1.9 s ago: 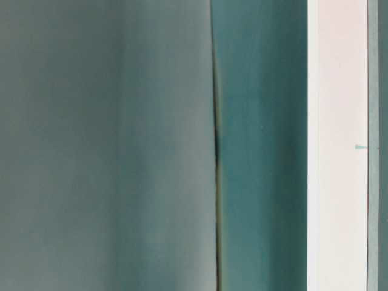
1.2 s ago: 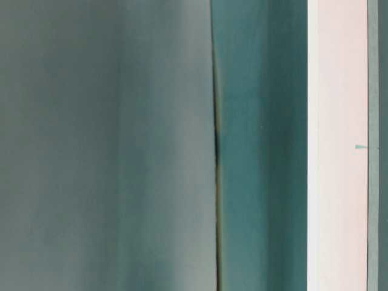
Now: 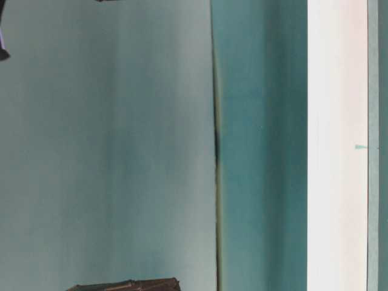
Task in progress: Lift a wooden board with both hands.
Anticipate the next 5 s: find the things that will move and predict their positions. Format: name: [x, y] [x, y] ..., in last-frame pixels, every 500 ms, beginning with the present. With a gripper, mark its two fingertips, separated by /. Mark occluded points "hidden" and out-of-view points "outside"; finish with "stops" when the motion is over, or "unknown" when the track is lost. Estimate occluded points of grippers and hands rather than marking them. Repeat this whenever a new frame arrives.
white wooden board: [338, 147] [338, 147] [338, 147] [338, 147] [338, 147] [338, 147] [337, 147] [324, 147] [269, 149] [214, 151] [154, 153]
right gripper: outside [208, 4]/[203, 0] [239, 8]/[229, 3] [269, 12]/[255, 6] [324, 6]/[299, 12] [372, 0]/[338, 18] [371, 0]/[347, 12] [352, 0]/[343, 8] [298, 1]/[289, 9] [243, 2]/[236, 10] [185, 2]/[178, 10]
left gripper: [179, 287]/[176, 283] [204, 290]/[194, 290] [240, 290]/[227, 290] [276, 290]/[260, 289] [326, 290]/[301, 286] [369, 290]/[335, 284] [368, 290]/[345, 287] [363, 290]/[353, 290] outside outside outside

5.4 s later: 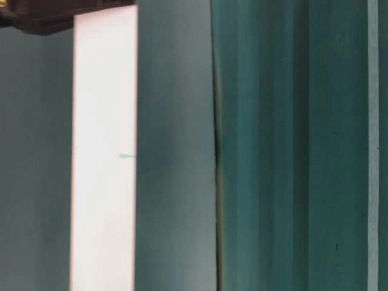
white wooden board: [104, 155] [23, 154] hidden hidden hidden hidden [61, 137] [162, 136] [236, 145] [280, 151] [313, 148]
right gripper: [136, 0]/[130, 10] [52, 0]/[48, 3] outside outside outside outside [103, 0]/[96, 0] [197, 0]/[189, 1] [261, 4]/[252, 9] [303, 5]/[294, 13] [339, 2]/[329, 9]
left gripper: outside outside outside outside outside outside outside [175, 290]/[167, 285] [259, 290]/[250, 287] [308, 290]/[300, 290] [341, 290]/[332, 290]

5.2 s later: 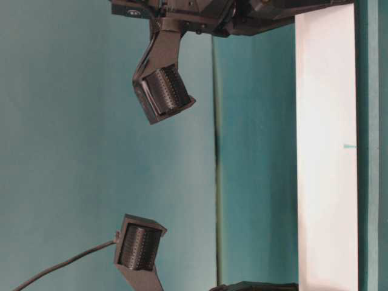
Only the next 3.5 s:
white wooden board: [327, 147] [333, 145] stops
right gripper: [354, 0]/[344, 7] [361, 0]/[352, 6] [365, 0]/[355, 5] [368, 0]/[347, 10] [378, 0]/[338, 18] [292, 16]/[260, 36] [168, 17]/[155, 39] [74, 3]/[69, 8]
left gripper: [355, 290]/[346, 290] [360, 290]/[350, 290] [361, 290]/[352, 290] [373, 290]/[349, 290] [376, 290]/[341, 290] [271, 288]/[248, 289] [143, 290]/[133, 290] outside

